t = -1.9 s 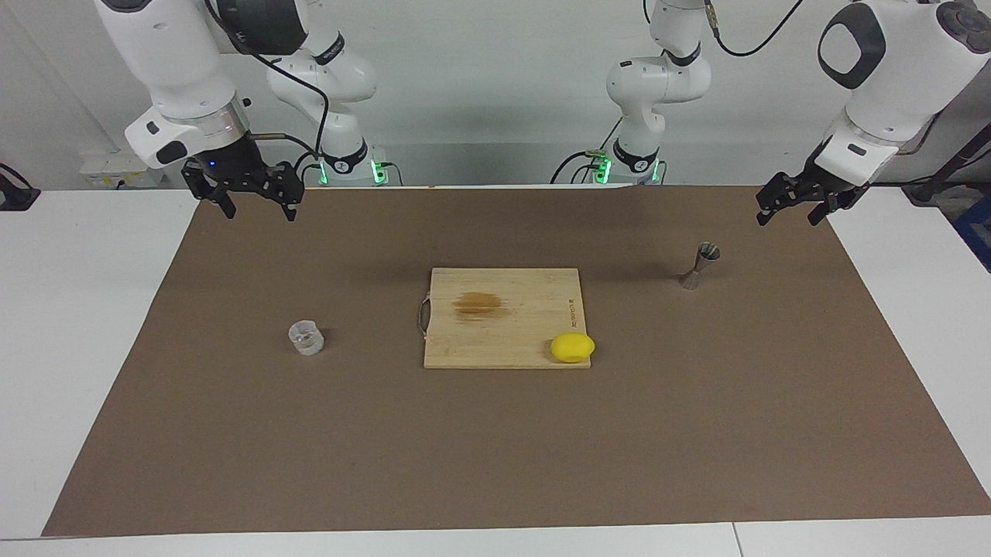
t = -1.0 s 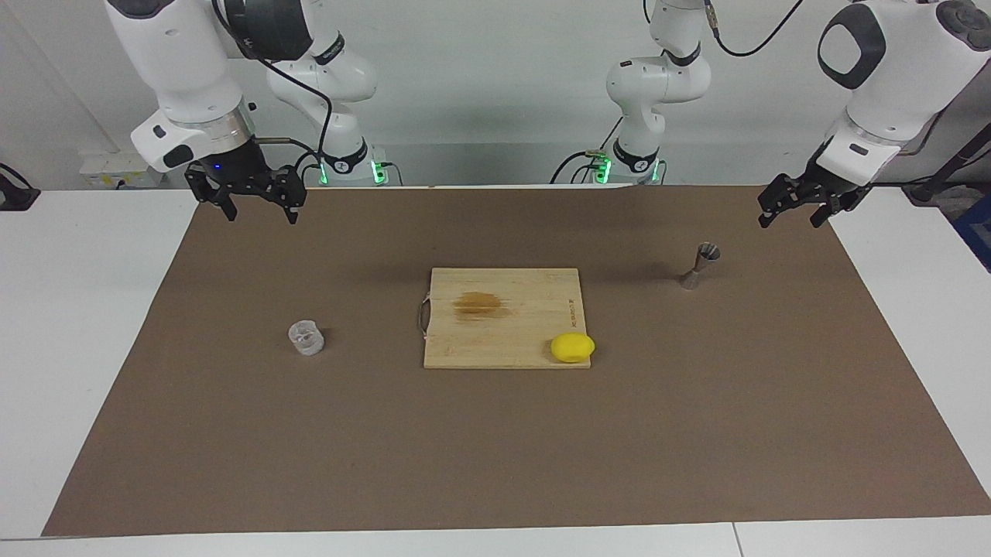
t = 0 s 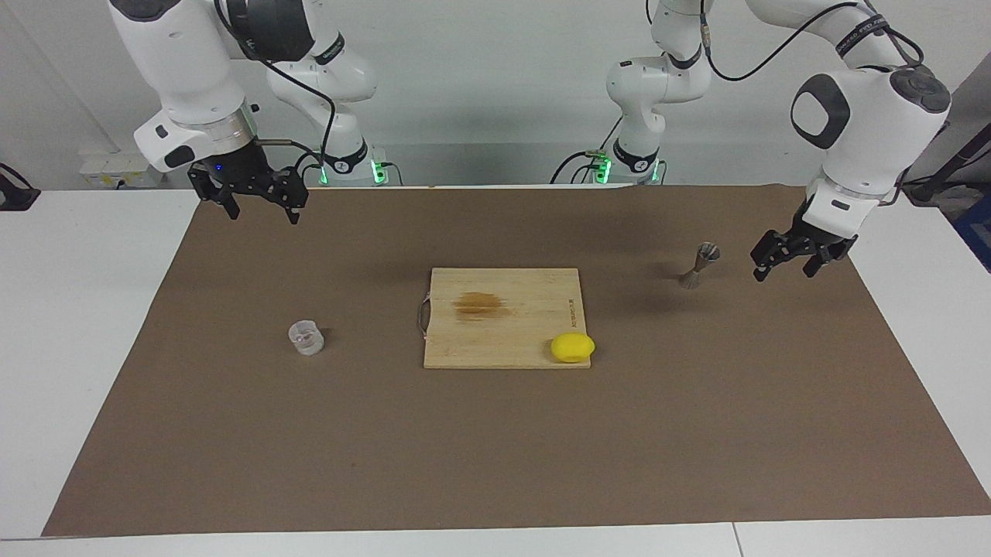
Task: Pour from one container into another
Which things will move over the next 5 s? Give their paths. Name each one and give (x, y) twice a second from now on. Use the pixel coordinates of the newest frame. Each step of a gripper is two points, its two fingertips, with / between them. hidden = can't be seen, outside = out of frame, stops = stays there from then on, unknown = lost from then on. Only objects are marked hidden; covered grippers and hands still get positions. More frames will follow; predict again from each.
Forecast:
robot's left gripper: (761, 278)/(806, 274) (751, 273)/(795, 269) (723, 248)/(767, 244) (751, 235)/(786, 247) (760, 227)/(779, 257) (764, 231)/(776, 270) (742, 238)/(752, 276) (719, 239)/(727, 277) (716, 237)/(725, 274) (705, 237)/(713, 273) (703, 236)/(711, 272)

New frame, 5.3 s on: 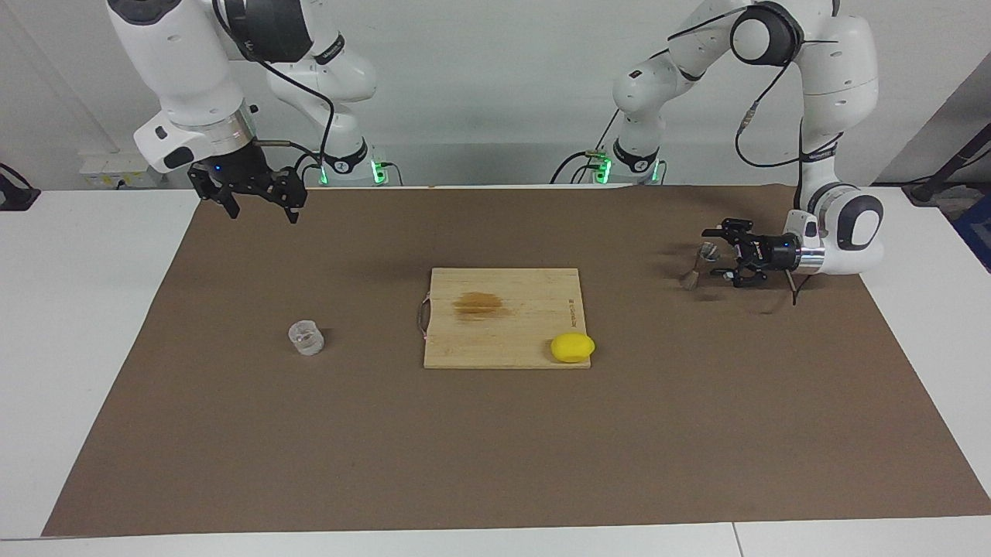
metal jigger: (700, 265) (700, 265) (700, 265) (699, 265) (698, 264) (649, 263) (596, 268) (543, 276) (501, 278) (480, 277) (479, 282)
robot's left gripper: (705, 236)/(712, 270) (703, 238)/(710, 267) (702, 243)/(706, 262) (702, 243)/(707, 262) (703, 240)/(708, 259) (660, 237)/(663, 257) (603, 242)/(607, 263) (536, 255)/(542, 277) (487, 258)/(495, 279) (467, 258)/(476, 278) (469, 262)/(479, 281)
robot's right gripper: (238, 214)/(293, 219) (238, 214)/(293, 219) (238, 214)/(293, 218) (238, 213)/(293, 218) (238, 213)/(292, 218) (237, 213)/(292, 218) (236, 210)/(289, 220) (237, 209)/(281, 229) (247, 238)/(271, 270) (239, 280)/(244, 318) (254, 314)/(249, 354)

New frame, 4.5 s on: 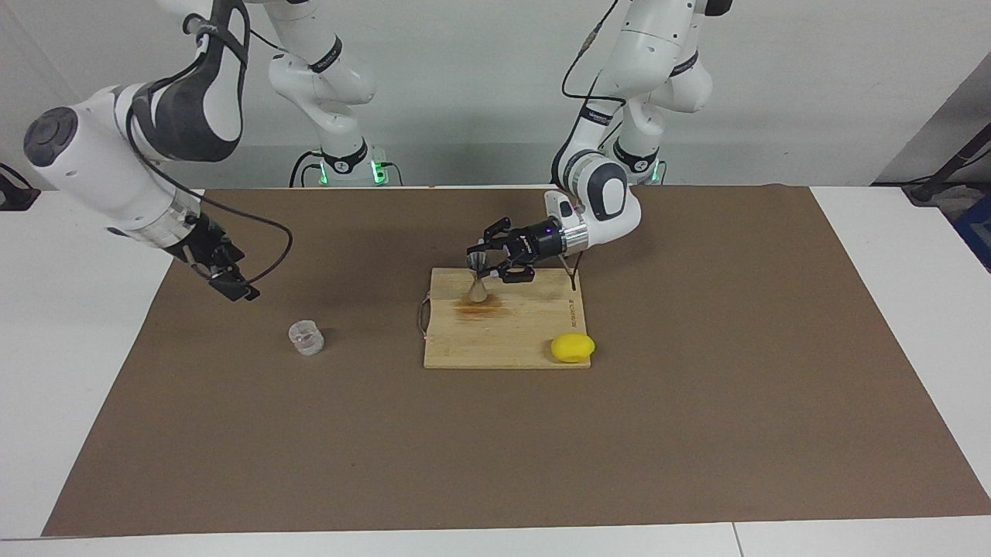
small clear glass: (307, 337) (307, 337) (307, 337) (307, 337) (307, 337) (307, 337) (307, 337) (309, 333) (337, 322) (389, 305) (429, 288)
robot's left gripper: (467, 259)/(477, 278) (469, 263)/(479, 282) (467, 265)/(476, 285) (475, 268)/(489, 295) (500, 274)/(519, 308) (552, 266)/(570, 299) (622, 253)/(635, 285) (711, 236)/(719, 272) (764, 217)/(780, 258) (786, 201)/(816, 238) (781, 188)/(823, 210)
robot's right gripper: (240, 283)/(244, 321) (255, 316)/(250, 356) (274, 338)/(266, 377) (294, 332)/(291, 369) (302, 324)/(301, 360) (304, 324)/(304, 359) (316, 329)/(317, 355) (312, 332)/(312, 352) (337, 322)/(336, 343) (400, 305)/(404, 325) (425, 290)/(433, 308)

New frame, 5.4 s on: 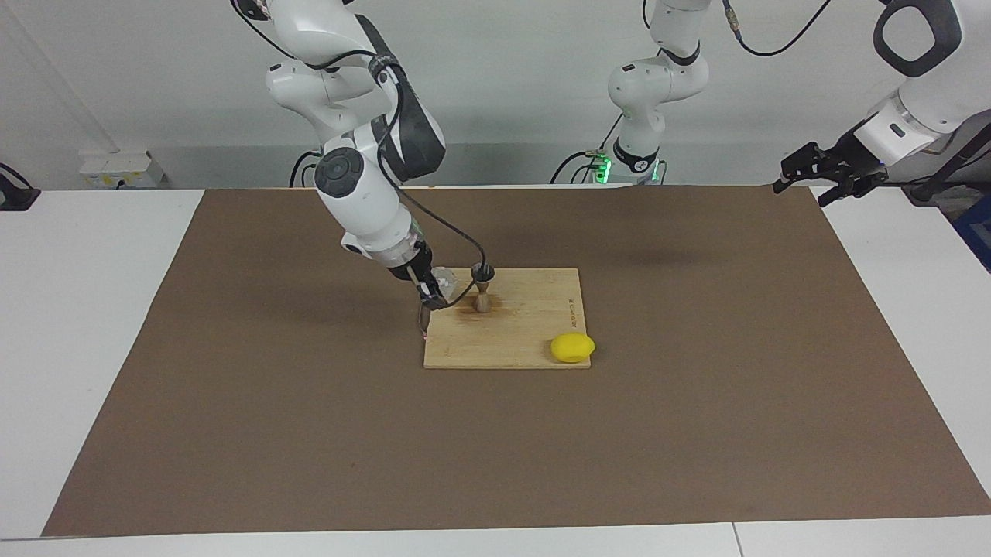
small clear glass: (441, 283) (456, 282) (459, 282) (459, 282) (460, 283) (459, 282) (458, 281) (459, 278) stops
robot's left gripper: (778, 190)/(820, 202) (763, 199)/(804, 203) (754, 214)/(801, 216) stops
robot's right gripper: (435, 286)/(442, 305) (445, 286)/(451, 306) (449, 284)/(456, 302) (453, 282)/(462, 299) stops

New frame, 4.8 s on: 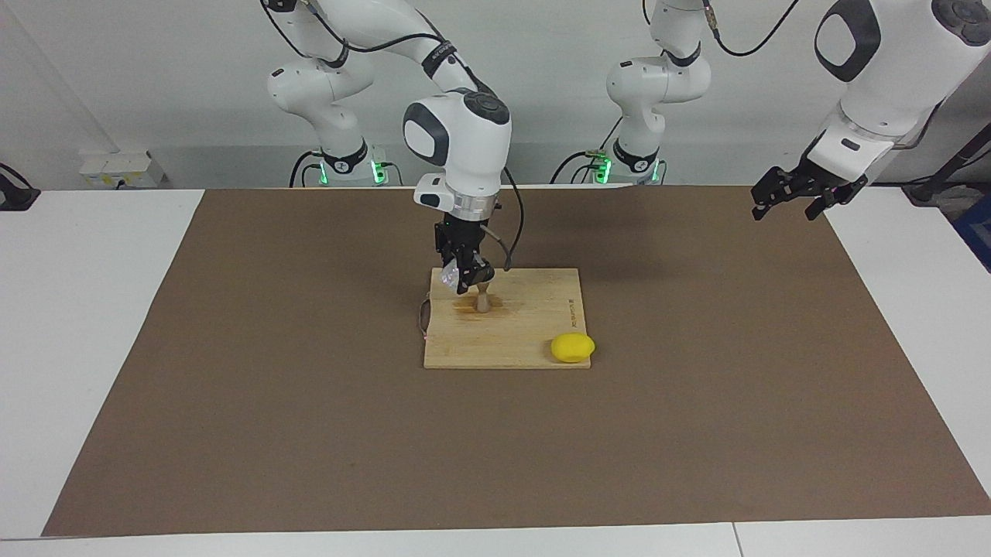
small clear glass: (457, 274) (461, 271) (463, 271) (457, 277) (419, 290) (359, 306) (331, 316) (314, 324) stops
robot's right gripper: (447, 276)/(461, 292) (452, 274)/(465, 289) (457, 271)/(468, 287) (451, 274)/(460, 291) (417, 293)/(420, 313) (361, 309)/(359, 330) (328, 319)/(325, 338) (320, 321)/(316, 343) (311, 306)/(305, 340) (321, 284)/(338, 311) (296, 275)/(336, 284)

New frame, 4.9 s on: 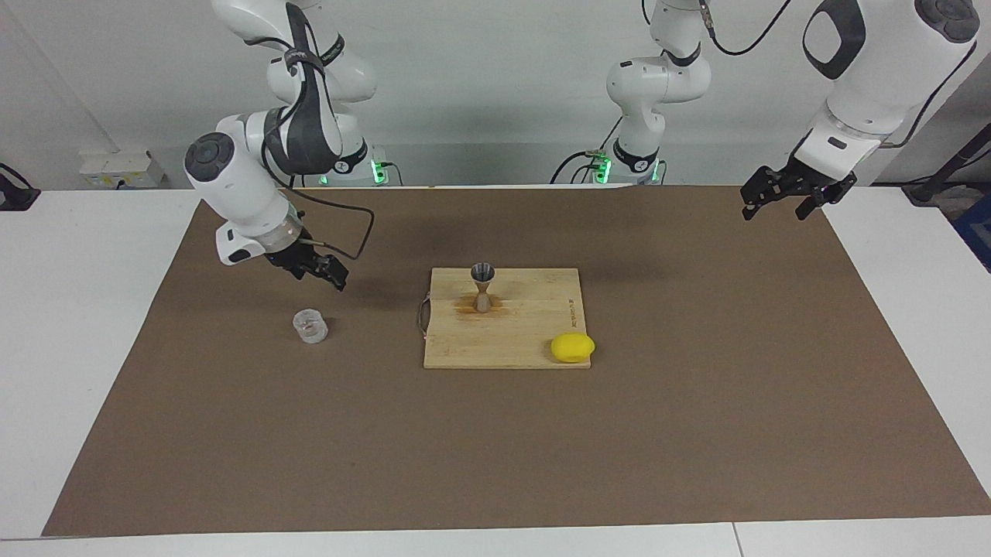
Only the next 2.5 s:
robot's right gripper: (303, 276)/(341, 287) (243, 250)/(294, 254) (225, 228)/(281, 232) (226, 218)/(281, 223) stops

